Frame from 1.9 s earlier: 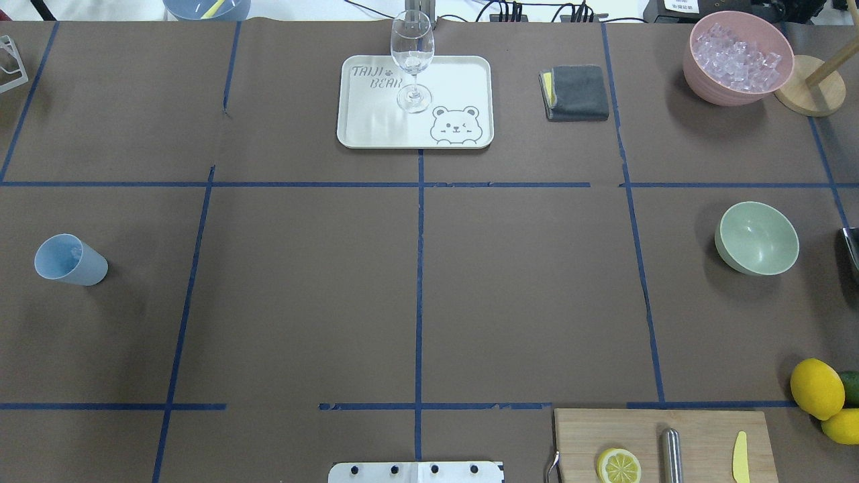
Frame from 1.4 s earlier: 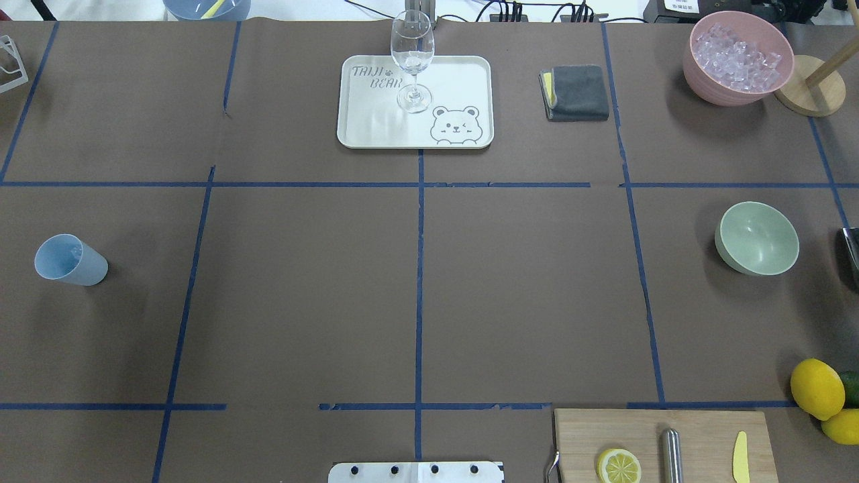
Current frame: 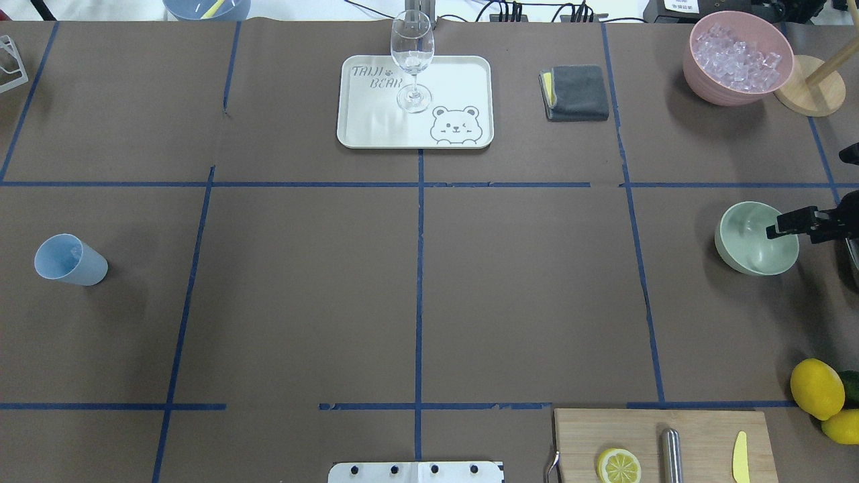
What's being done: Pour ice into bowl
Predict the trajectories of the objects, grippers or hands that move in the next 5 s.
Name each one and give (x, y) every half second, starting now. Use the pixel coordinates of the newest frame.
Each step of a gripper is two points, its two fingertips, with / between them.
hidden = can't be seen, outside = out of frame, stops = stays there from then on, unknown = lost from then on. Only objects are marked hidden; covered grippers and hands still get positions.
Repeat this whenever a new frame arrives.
green bowl: (756, 239) (756, 239) (723, 228) (666, 209) (608, 190) (444, 228) (323, 241) (289, 248) (302, 243) (309, 245) (310, 244)
robot's left gripper: outside outside outside outside outside/(39, 229) (1, 259)/(56, 260) (11, 280)/(66, 280) (17, 280)/(72, 280) (31, 276)/(84, 276) (47, 270)/(99, 271) (54, 268)/(106, 268)
robot's right gripper: (768, 234)/(809, 238) (759, 239)/(797, 243) (768, 243)/(775, 243) (747, 225)/(749, 226) (639, 204)/(641, 205) (478, 246)/(480, 247) (362, 257)/(365, 258) (327, 262)/(329, 263) (340, 255)/(343, 255) (325, 251)/(360, 263) (327, 254)/(376, 271)

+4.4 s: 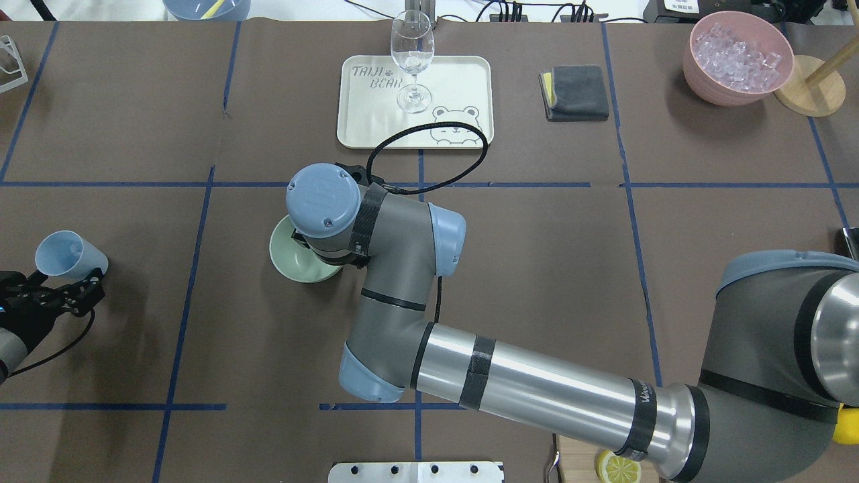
light blue cup: (71, 256) (71, 256) (71, 256) (64, 254) (71, 239) (82, 208) (125, 172) (163, 159) (172, 173) (183, 187) (214, 208)
robot's left gripper: (45, 271)/(98, 271) (54, 268)/(106, 268) (51, 268)/(103, 268) (41, 256)/(94, 257) (62, 244)/(111, 245) (72, 208)/(111, 214) (113, 173)/(154, 184) (171, 150)/(211, 162) (159, 148)/(202, 158) (166, 182)/(210, 193) (192, 201)/(232, 215)
robot's right gripper: (328, 252)/(358, 262) (324, 253)/(373, 270) (365, 259)/(417, 271) (411, 248)/(464, 257) (428, 240)/(480, 248) (432, 241)/(484, 248) (447, 247)/(500, 255) stops

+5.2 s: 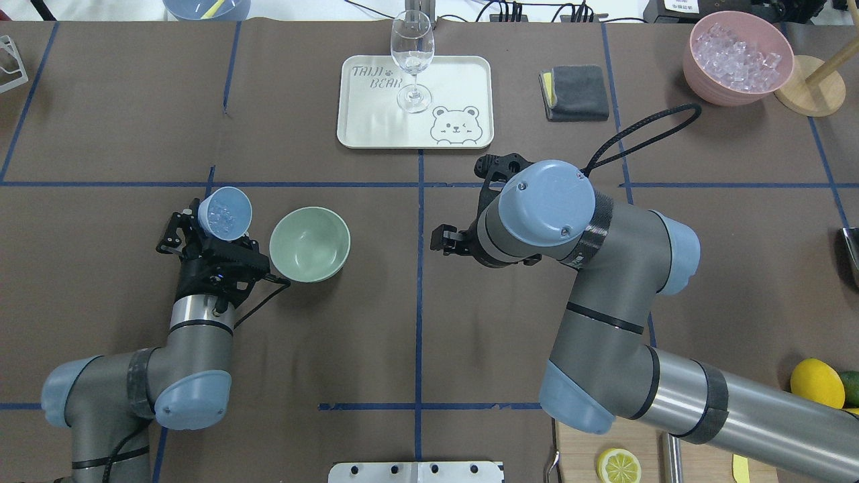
light blue cup: (224, 215) (232, 215) (241, 216) (245, 214) (242, 211) (237, 206) (235, 204) (235, 208) (235, 213) (222, 217) (202, 221)
robot's left gripper: (197, 202)/(235, 217) (218, 204)/(247, 223) (230, 196)/(247, 219) (234, 188)/(243, 213) (233, 183)/(238, 208) (230, 179)/(234, 204) (228, 176)/(230, 201) (228, 177)/(230, 201) (227, 182)/(233, 210) (213, 192)/(233, 224) (182, 210)/(217, 235)

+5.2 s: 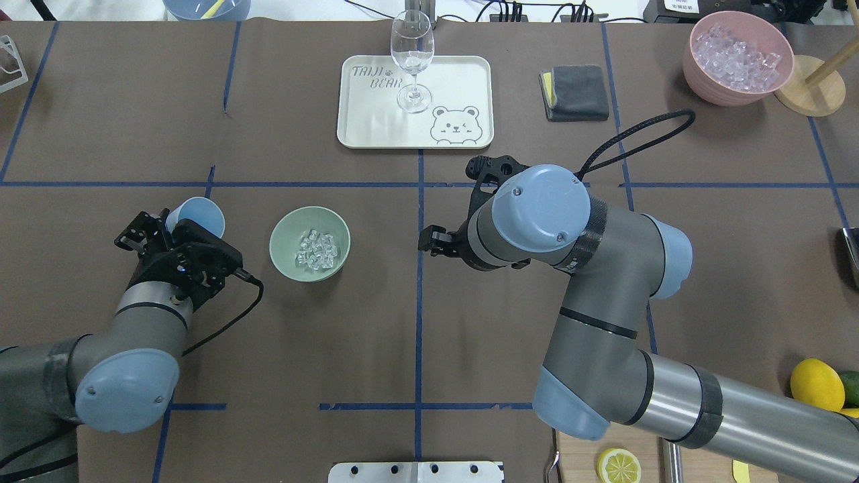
light blue cup: (196, 223) (132, 227) (73, 238) (49, 243) (56, 242) (60, 244) (64, 247) (68, 250) (69, 252) (66, 257) (67, 260)
robot's left gripper: (165, 213)/(203, 238) (110, 218)/(152, 237) (65, 232)/(106, 246) (46, 239)/(85, 247) (53, 236)/(92, 241) (59, 241)/(95, 243) (63, 242)/(98, 244) (53, 245)/(102, 247) (46, 247)/(95, 251) (32, 259)/(81, 266) (41, 268)/(88, 278)
robot's right gripper: (435, 250)/(488, 260) (433, 253)/(486, 263) (432, 253)/(485, 263) (431, 253)/(485, 263) (431, 253)/(484, 263) (430, 253)/(484, 263) (431, 252)/(484, 262) (431, 252)/(485, 262) (430, 252)/(484, 262) (401, 244)/(454, 256) (357, 227)/(408, 239)

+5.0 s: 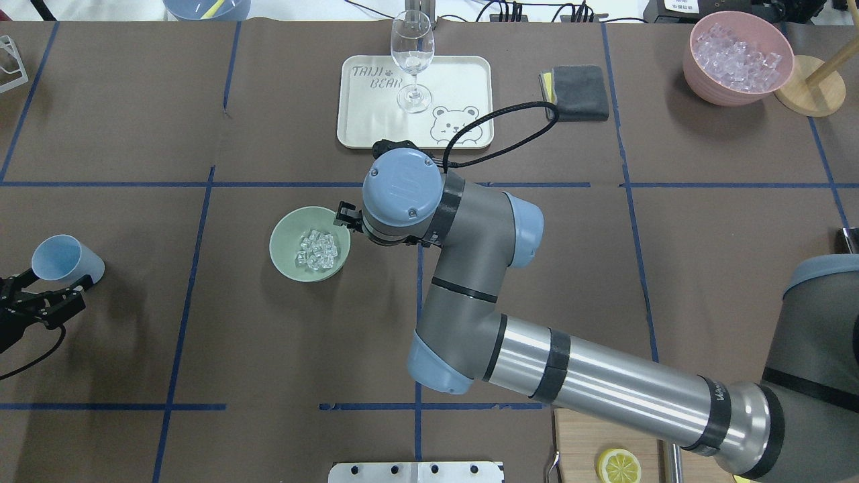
green bowl: (310, 244) (310, 244) (310, 244) (310, 246) (305, 244) (309, 223) (392, 214) (516, 219) (640, 225) (712, 244) (743, 260)
robot's left gripper: (41, 269)/(88, 278) (30, 276)/(77, 287) (12, 287)/(59, 299) outside/(37, 307) outside/(36, 286) outside/(29, 243) outside outside outside stops
robot's right gripper: (356, 227)/(406, 239) (332, 223)/(382, 235) (331, 247)/(380, 257) (334, 255)/(371, 262) (342, 256)/(345, 257) (338, 231)/(341, 231) (422, 214)/(425, 215) (547, 205)/(549, 205) (681, 221)/(684, 221) (736, 250)/(738, 250) (769, 266)/(772, 266)

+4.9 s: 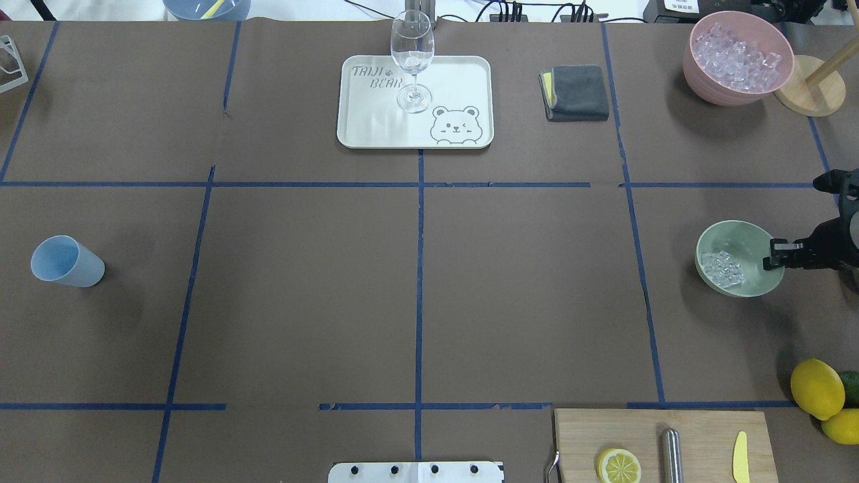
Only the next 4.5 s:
robot's right gripper: (763, 264)/(766, 264) (787, 254)/(803, 255) outside outside outside stops

